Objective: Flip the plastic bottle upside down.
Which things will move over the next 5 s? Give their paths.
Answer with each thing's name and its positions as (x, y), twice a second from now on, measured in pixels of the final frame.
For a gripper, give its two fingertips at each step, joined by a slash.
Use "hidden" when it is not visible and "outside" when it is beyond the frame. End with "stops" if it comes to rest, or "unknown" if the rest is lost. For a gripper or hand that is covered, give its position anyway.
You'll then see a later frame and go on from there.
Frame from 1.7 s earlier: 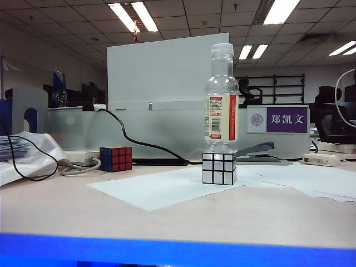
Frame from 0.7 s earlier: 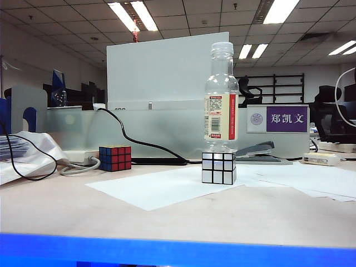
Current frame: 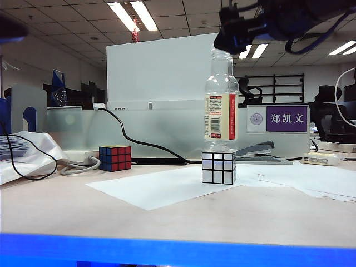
clear plastic bottle: (221, 99) (221, 99) (221, 99) (212, 78) (205, 41) (211, 11) (203, 6) hidden hidden hidden hidden
robot's left gripper: (21, 35)/(27, 30) (107, 30)/(118, 18) (105, 21)/(117, 10) (105, 19)/(117, 9) (104, 27)/(120, 13) (104, 12)/outside outside outside outside outside outside
robot's right gripper: (215, 42)/(252, 34) (206, 84)/(241, 75) (201, 98)/(234, 88) (205, 89)/(226, 86) (206, 9)/(219, 31) outside/(214, 22) outside/(189, 12) outside outside outside outside

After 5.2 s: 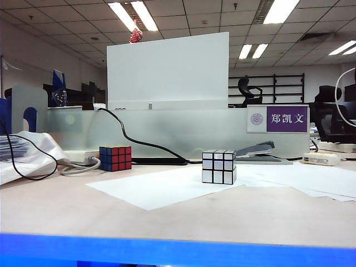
clear plastic bottle: hidden hidden hidden hidden hidden hidden hidden hidden (152, 74) (158, 100) (170, 121)
robot's left gripper: outside outside outside outside outside outside outside outside (146, 9)/outside (161, 66)/(168, 57) (173, 92)/(180, 88)

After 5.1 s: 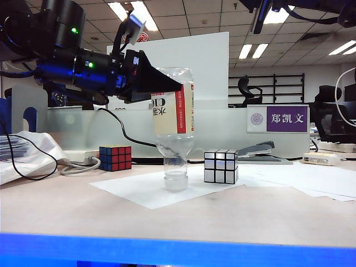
clear plastic bottle: (174, 127) (175, 127) (178, 127) (181, 127) stops
robot's left gripper: (175, 94)/(182, 89) (175, 93)/(183, 87) (175, 85)/(187, 72) (172, 81)/(187, 67) (150, 15)/outside outside outside outside outside stops
robot's right gripper: outside outside outside outside outside (273, 3)/(274, 5) (327, 43)/(328, 43) outside outside outside outside

